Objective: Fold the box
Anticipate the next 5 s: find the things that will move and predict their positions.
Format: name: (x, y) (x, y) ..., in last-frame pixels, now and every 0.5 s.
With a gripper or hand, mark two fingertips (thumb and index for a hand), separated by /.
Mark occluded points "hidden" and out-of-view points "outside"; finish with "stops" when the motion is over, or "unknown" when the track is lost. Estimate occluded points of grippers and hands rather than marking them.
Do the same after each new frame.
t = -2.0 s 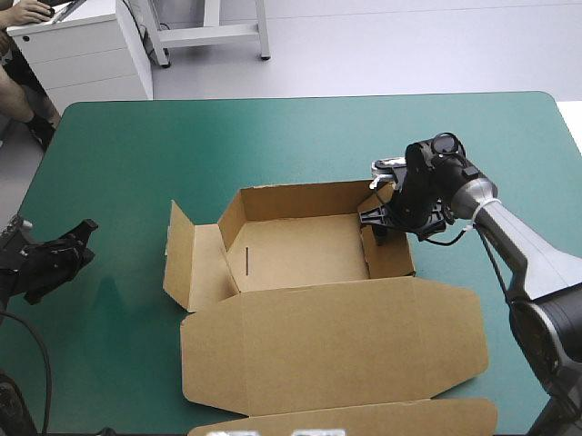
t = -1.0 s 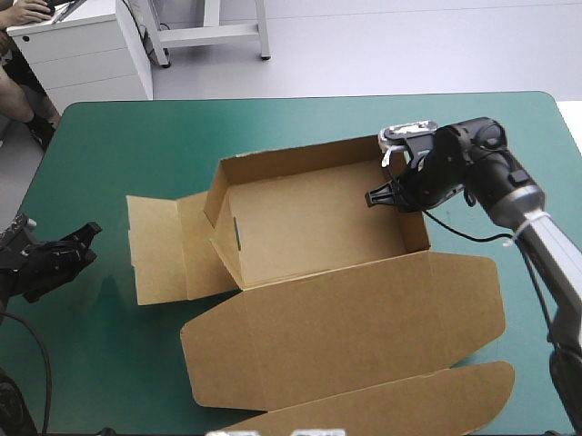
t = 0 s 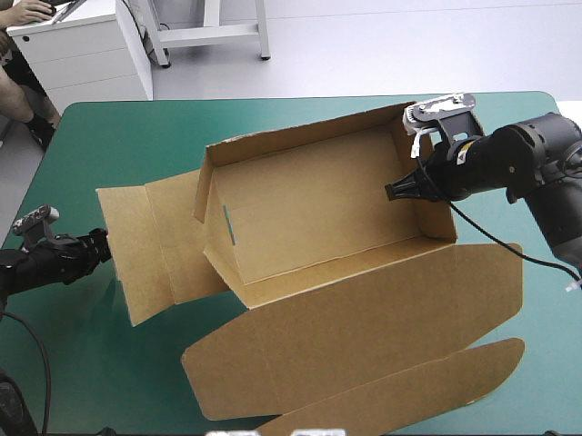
brown cardboard box: (316, 271) (290, 265) (310, 267) (331, 267) (332, 266) (328, 266) (324, 266) (320, 267) (317, 267) (317, 268) (312, 267)
left gripper: (113, 233)/(116, 237) (157, 231)/(160, 235) (192, 223)/(193, 229) (197, 209)/(199, 215) (198, 208)/(200, 214) (206, 203)/(208, 210) (214, 199)/(216, 205) (220, 199)/(224, 204) (226, 199)/(231, 202) (229, 192)/(233, 194) (224, 188)/(229, 189)
right gripper: (416, 182)/(424, 180) (394, 175)/(402, 173) (385, 170)/(394, 168) (392, 168)/(400, 167) (392, 168)/(400, 166) (390, 167)/(398, 166) (387, 169)/(395, 167) (383, 171)/(392, 169) (380, 173)/(388, 171) (377, 179)/(386, 177) (376, 180)/(386, 178)

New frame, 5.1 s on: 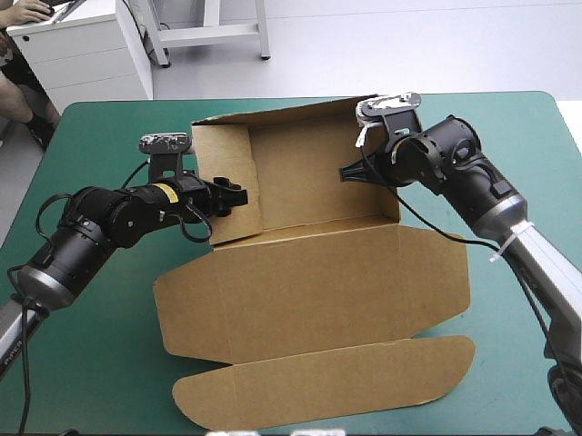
brown cardboard box: (312, 267) (307, 269) (309, 283) (314, 295) (315, 299) (315, 299) (315, 299) (315, 299) (315, 299) (331, 286) (409, 223)
left gripper: (224, 187)/(228, 189) (211, 184)/(220, 185) (224, 196)/(234, 197) (236, 216)/(245, 217) (241, 228)/(249, 229) (221, 201)/(254, 207) (191, 154)/(224, 164) (126, 205)/(161, 220) (80, 303)/(121, 313) (65, 331)/(110, 331) (65, 331)/(110, 331)
right gripper: (376, 180)/(386, 178) (382, 188)/(391, 187) (384, 206)/(393, 205) (382, 221)/(396, 220) (376, 230)/(400, 228) (360, 215)/(415, 213) (365, 171)/(427, 168) (369, 196)/(427, 192) (373, 221)/(415, 219) (397, 210)/(406, 208) (482, 146)/(491, 145)
human hand: (42, 8)/(51, 11) (43, 8)/(52, 11) (43, 8)/(52, 11) (30, 6)/(38, 10) (8, 3)/(15, 7) outside outside outside outside outside outside

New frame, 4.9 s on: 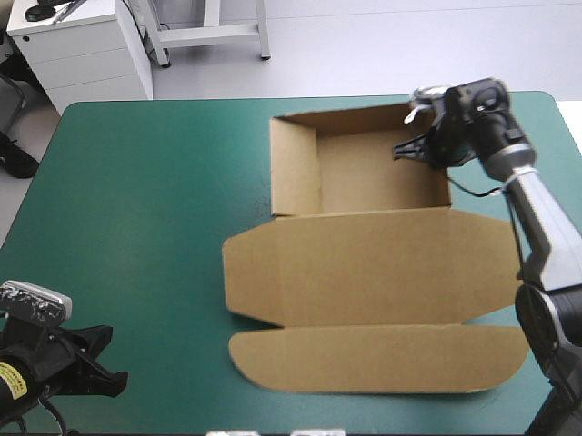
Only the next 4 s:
brown cardboard box: (374, 252) (475, 189) (513, 214) (525, 229) stops
left gripper: (65, 331)/(110, 331) (65, 331)/(110, 331) (65, 331)/(110, 331) (68, 332)/(112, 332) (66, 331)/(111, 331) (77, 332)/(106, 334) (91, 335)/(101, 337) (97, 344)/(103, 346) (102, 341)/(108, 344)
right gripper: (431, 168)/(440, 166) (559, 114)/(568, 114) outside outside outside outside (485, 240)/(532, 232) (483, 285)/(504, 282) (486, 317)/(494, 316)
human hand: outside outside outside outside outside outside (105, 35)/(112, 41) (102, 78)/(96, 83) outside

